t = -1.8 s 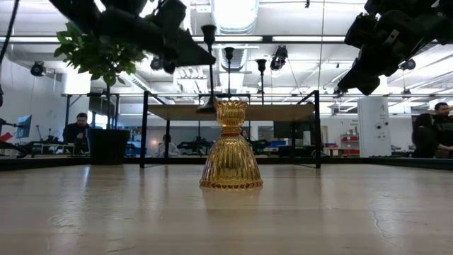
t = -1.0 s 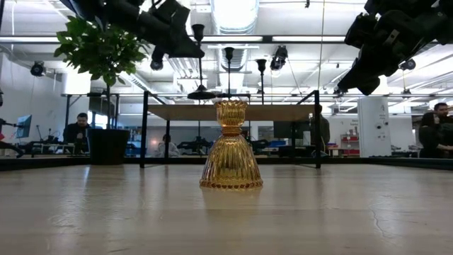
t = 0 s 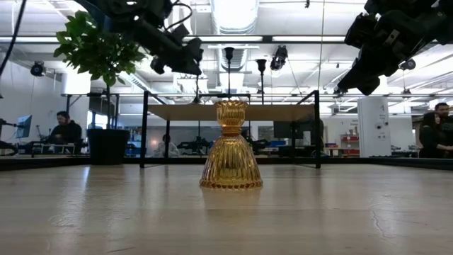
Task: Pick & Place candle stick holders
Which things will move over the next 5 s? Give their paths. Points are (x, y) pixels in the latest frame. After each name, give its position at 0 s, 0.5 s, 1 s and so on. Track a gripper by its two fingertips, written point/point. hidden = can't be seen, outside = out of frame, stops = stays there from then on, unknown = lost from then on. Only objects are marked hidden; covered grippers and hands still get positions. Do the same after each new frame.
robot's left gripper: (199, 73)/(200, 73) (194, 79)/(195, 79) (193, 79)/(193, 79) (198, 81)/(199, 80) (198, 80)/(198, 80) (197, 82)/(198, 81) (197, 83)/(200, 81) (196, 83)/(200, 81) (192, 82)/(198, 80) (183, 74)/(190, 71) (185, 53)/(189, 46)

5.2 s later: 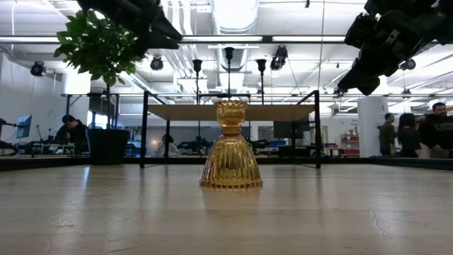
robot's left gripper: (179, 46)/(182, 38) (156, 20)/(154, 6) (91, 25)/(84, 5) (22, 45)/(8, 24) outside outside outside outside outside outside outside

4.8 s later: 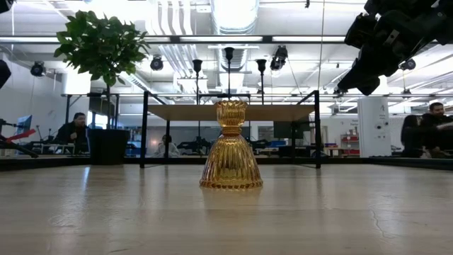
clear ribbed glass candle holder: hidden hidden hidden hidden hidden hidden (95, 86) (182, 63) (195, 63) (189, 73) (192, 81)
robot's left gripper: outside outside outside outside outside outside (130, 69)/(117, 57) (199, 55)/(202, 47) (203, 61)/(209, 56) (192, 71)/(200, 68) (200, 82)/(207, 81)

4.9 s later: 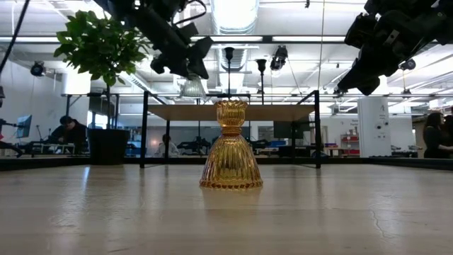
clear ribbed glass candle holder: (193, 80) (191, 82) (190, 84) (189, 86) (187, 86) (185, 86) (183, 89) stops
robot's left gripper: (199, 78)/(207, 77) (199, 81)/(206, 80) (196, 85)/(203, 84) (196, 86)/(203, 85) (197, 85)/(205, 82) (191, 84)/(199, 82) (191, 88)/(198, 86) (192, 90)/(199, 88) (193, 89)/(200, 87) (194, 89)/(201, 87) (196, 87)/(203, 84)

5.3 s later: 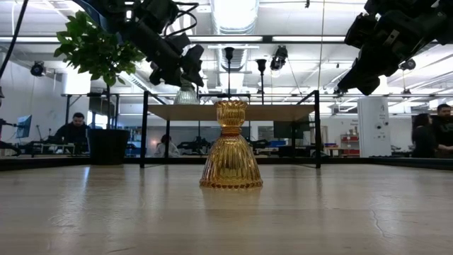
robot's left gripper: (194, 87)/(203, 84) (192, 88)/(204, 84) (188, 82)/(200, 78) (179, 44)/(188, 34) outside outside outside outside (123, 30)/(123, 30) (119, 52)/(118, 51) (119, 57)/(118, 56)
robot's right gripper: (338, 88)/(338, 88) (338, 88)/(338, 88) (338, 88)/(338, 88) (338, 88)/(338, 88) (338, 88)/(338, 88) (338, 88)/(338, 88) (333, 81)/(333, 81) (314, 46)/(314, 46) (310, 45)/(310, 45) outside outside

